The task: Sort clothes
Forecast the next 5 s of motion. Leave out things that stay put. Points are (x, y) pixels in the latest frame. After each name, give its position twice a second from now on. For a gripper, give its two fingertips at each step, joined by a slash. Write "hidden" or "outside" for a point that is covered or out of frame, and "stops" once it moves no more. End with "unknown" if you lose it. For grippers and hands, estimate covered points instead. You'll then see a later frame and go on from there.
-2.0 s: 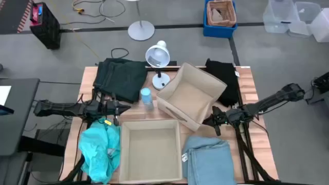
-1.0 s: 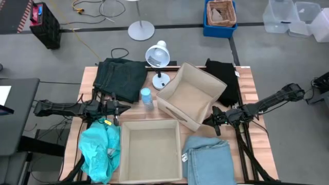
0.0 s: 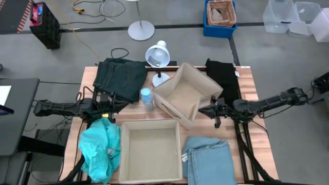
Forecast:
robot's left gripper: (129, 103)/(129, 103) (125, 96)/(125, 96) (116, 79)/(116, 79) (132, 66)/(132, 66) (134, 61)/(134, 61) (130, 62)/(131, 62) (130, 63)/(130, 63) (130, 63)/(130, 64) (130, 64)/(130, 64) (131, 65)/(131, 65) (132, 67)/(132, 67)
robot's right gripper: (199, 111)/(199, 110) (219, 95)/(219, 94) (225, 58)/(225, 58) (224, 62)/(225, 61) (229, 63)/(231, 63) (225, 66)/(233, 67) (219, 65)/(226, 68) (211, 68)/(218, 71) (211, 73)/(218, 74) (209, 75)/(216, 77) (212, 77)/(214, 77)

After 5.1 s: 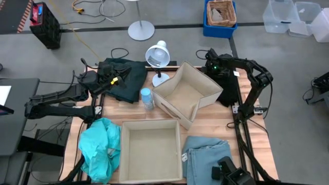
folded black garment: (223, 83) (221, 82) (219, 76) (218, 67) (217, 62) (210, 67) (195, 85) (178, 108) (163, 130) (150, 148) (149, 148)
robot's right gripper: (213, 77)/(214, 78) (215, 71)/(215, 71) (219, 65)/(219, 65) (223, 59)/(223, 59) (228, 53)/(228, 53) (223, 58)/(223, 58) (210, 76)/(210, 76) (189, 100)/(189, 100) (160, 136)/(160, 136) (151, 141)/(151, 138) (162, 135)/(160, 127)

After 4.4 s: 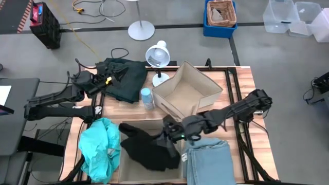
folded dark green jeans: (121, 80) (121, 80) (121, 80) (121, 80) (121, 80) (121, 80) (121, 80) (121, 79) (121, 79) (122, 77) (121, 67)
robot's left gripper: (128, 67)/(128, 67) (128, 70)/(128, 71) (131, 79)/(136, 79) (130, 82)/(138, 82) (128, 77)/(136, 79) (130, 84)/(138, 87) (131, 88)/(137, 90) (133, 89)/(135, 90) (130, 83)/(131, 84) (121, 75)/(123, 76) (112, 63)/(113, 63)
robot's right gripper: (150, 141)/(150, 139) (159, 140)/(157, 133) (182, 114)/(178, 104) (184, 116)/(181, 106) (186, 116)/(182, 106) (185, 114)/(182, 104) stops

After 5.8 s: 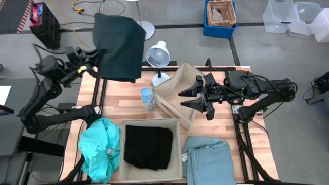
folded dark green jeans: (119, 48) (114, 60) (113, 83) (119, 118) (136, 150) (148, 158) (153, 156) (150, 152) (147, 149) stops
square beige fabric bin: (151, 151) (151, 151) (151, 151) (151, 151) (151, 151) (151, 151) (151, 151) (149, 148) (146, 144) stops
robot's left gripper: (102, 47)/(103, 48) (88, 53)/(87, 55) (95, 78)/(93, 80) (108, 97)/(105, 98) (131, 136)/(128, 136) (145, 149)/(143, 149) (153, 145)/(152, 146) (144, 140)/(144, 141) (141, 134)/(141, 135) (146, 126)/(147, 135) (153, 119)/(152, 130)
robot's right gripper: (181, 102)/(179, 94) (181, 100)/(179, 91) (181, 90)/(180, 81) (188, 81)/(187, 73) (196, 77)/(194, 68) (200, 76)/(199, 68) (206, 86)/(203, 77) (207, 95)/(203, 85) (194, 104)/(191, 95) (189, 117)/(186, 108) (193, 123)/(189, 114)

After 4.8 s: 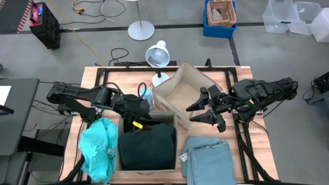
robot's left gripper: (152, 120)/(152, 129) (153, 125)/(151, 135) (156, 121)/(155, 132) (158, 120)/(158, 130) (158, 122)/(157, 132) (157, 123)/(156, 134) (158, 121)/(158, 130) (158, 118)/(159, 127) stops
robot's right gripper: (190, 119)/(187, 109) (206, 144)/(202, 135) (219, 150)/(219, 140) (213, 151)/(212, 141) (204, 153)/(203, 143) (217, 148)/(217, 139) (216, 144)/(216, 136) (213, 144)/(212, 138) (213, 152)/(212, 145) (215, 154)/(212, 148) (217, 156)/(215, 150)

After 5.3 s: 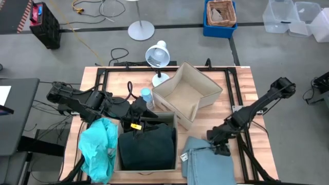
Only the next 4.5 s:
folded light blue jeans: (208, 162) (208, 162) (208, 162) (208, 162) (210, 155) (212, 150) (211, 130) (203, 102) (192, 79) (182, 84)
robot's right gripper: (216, 155)/(214, 147) (214, 156)/(213, 149) (213, 154)/(213, 153) (214, 153)/(214, 153) (220, 151)/(220, 151) (228, 145)/(227, 145) (232, 126)/(231, 125) (220, 90)/(219, 89) (198, 75)/(198, 74) (184, 79)/(184, 79)

